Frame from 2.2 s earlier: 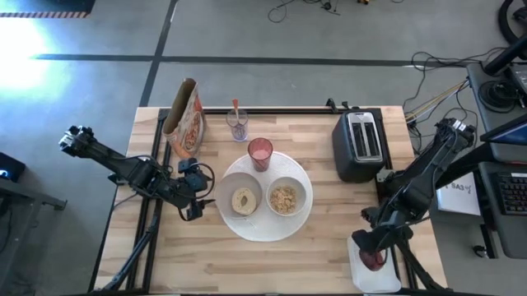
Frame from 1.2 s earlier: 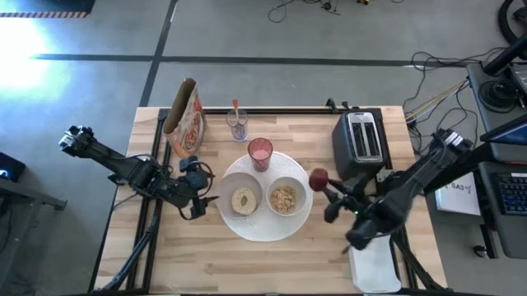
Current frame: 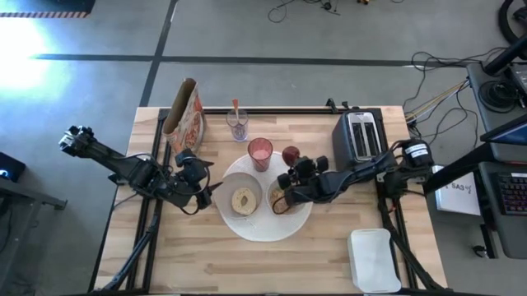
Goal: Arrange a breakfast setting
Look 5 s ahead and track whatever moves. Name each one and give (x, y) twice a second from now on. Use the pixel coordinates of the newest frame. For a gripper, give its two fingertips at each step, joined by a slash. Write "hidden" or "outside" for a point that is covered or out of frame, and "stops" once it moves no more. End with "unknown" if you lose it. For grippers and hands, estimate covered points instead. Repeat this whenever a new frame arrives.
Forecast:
dark red apple: (291, 156) (287, 160) (283, 163) (279, 167) (278, 171) stops
robot's right gripper: (290, 160)/(296, 158) (285, 166)/(290, 162) (282, 167)/(287, 163) (278, 171)/(284, 168) (277, 170)/(283, 167) (275, 174)/(282, 169) (275, 165)/(282, 158) (269, 151)/(271, 142) (266, 120)/(269, 113) (257, 109)/(260, 102) (249, 103)/(252, 97)

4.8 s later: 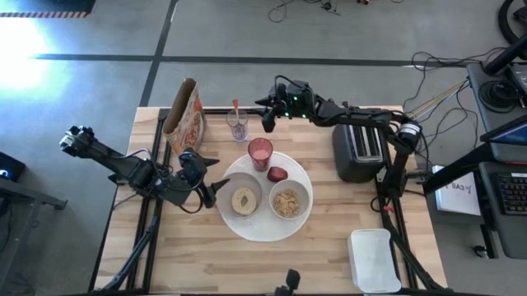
robot's left gripper: (220, 161)/(229, 178) (220, 161)/(229, 178) (221, 147)/(231, 164) (221, 114)/(230, 131) (227, 98)/(236, 113) (224, 99)/(237, 109) (226, 102)/(239, 109) (228, 103)/(241, 109) (229, 104)/(243, 109) (233, 104)/(245, 108) (236, 104)/(244, 107)
robot's right gripper: (254, 106)/(257, 100) (246, 98)/(249, 93) (256, 98)/(258, 92) (269, 105)/(271, 99) (272, 109)/(274, 104) (275, 112)/(277, 107) stops

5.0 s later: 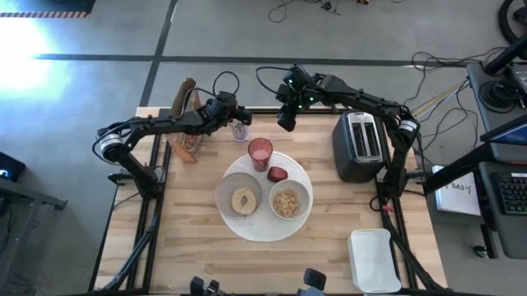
orange-handled spoon: (237, 118) (238, 118) (240, 118) (238, 115) (232, 111) (226, 105) (232, 106) (238, 106) (243, 106) stops
robot's left gripper: (236, 104)/(244, 107) (240, 105)/(243, 106) (243, 105)/(243, 105) (244, 103)/(244, 103) (235, 97)/(235, 97) (230, 89)/(230, 89) (245, 92)/(245, 92) (251, 88)/(251, 88) (254, 89)/(254, 89) stops
robot's right gripper: (277, 115)/(279, 110) (277, 115)/(279, 110) (277, 116)/(279, 111) (278, 117)/(279, 112) (280, 119)/(282, 115) (279, 118)/(282, 114) (264, 109)/(266, 104) (260, 106)/(263, 97) (259, 101)/(263, 92) (261, 97)/(263, 93) (262, 98)/(263, 98)

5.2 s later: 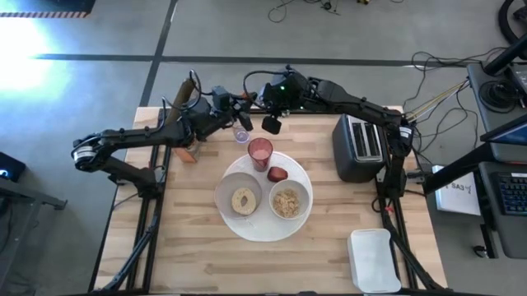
orange-handled spoon: (247, 108) (266, 110) (285, 115) (300, 138) (302, 141) (302, 141) (302, 141) (302, 140) (301, 137) (301, 132) (301, 126)
robot's left gripper: (257, 94)/(257, 94) (253, 96)/(256, 99) (245, 97)/(249, 102) (237, 103)/(242, 108) (231, 115)/(235, 121) (223, 116)/(227, 122) (218, 117)/(222, 123) (218, 118)/(222, 124) stops
robot's right gripper: (264, 100)/(264, 100) (273, 96)/(273, 96) (287, 110)/(287, 110) (299, 121)/(299, 121) (300, 123)/(302, 119) (298, 129)/(302, 124) (291, 133)/(295, 127) (291, 135)/(294, 131) (295, 135)/(296, 135) (296, 127)/(296, 127) (295, 120)/(295, 120)

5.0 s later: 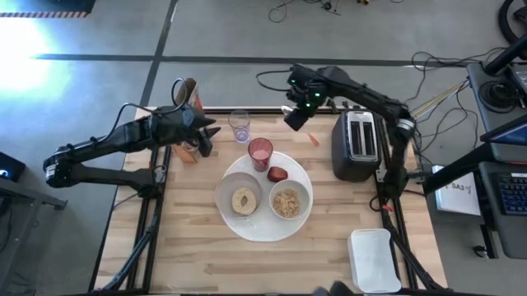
orange-handled spoon: (301, 126) (309, 154) (315, 173) (319, 178) (322, 184) (323, 190) (321, 196) (320, 202) (320, 206) (321, 209) (321, 211)
robot's left gripper: (216, 122)/(220, 127) (217, 125)/(220, 131) (215, 126)/(219, 132) (216, 127)/(218, 132) (211, 124)/(214, 129) (207, 125)/(208, 131) (205, 124)/(206, 130) (206, 129)/(207, 134) stops
robot's right gripper: (295, 120)/(295, 120) (305, 148)/(305, 148) (313, 168)/(313, 167) (312, 169)/(313, 169) (318, 177)/(318, 177) (321, 181)/(321, 181) (313, 189)/(313, 189) (314, 195)/(314, 195) (315, 202)/(315, 202) (316, 205)/(316, 205) (315, 205)/(320, 204)

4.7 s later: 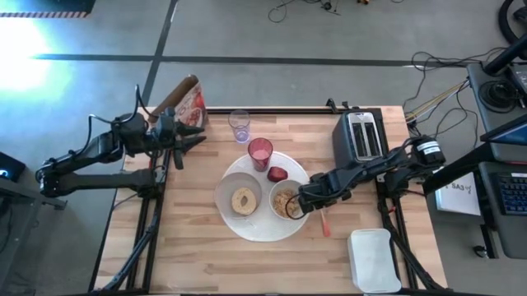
robot's left gripper: (205, 130)/(206, 136) (204, 131)/(206, 137) (204, 131)/(206, 137) (204, 131)/(206, 138) (204, 132)/(206, 138) (202, 131)/(203, 137) (197, 132)/(198, 138) (193, 133)/(194, 139) stops
robot's right gripper: (315, 206)/(317, 205) (316, 204)/(320, 203) (318, 209)/(322, 209) (317, 209)/(321, 209) (313, 211)/(316, 210) (314, 218)/(317, 218) (318, 217)/(322, 216) (317, 222)/(320, 220) (320, 221)/(323, 220) stops

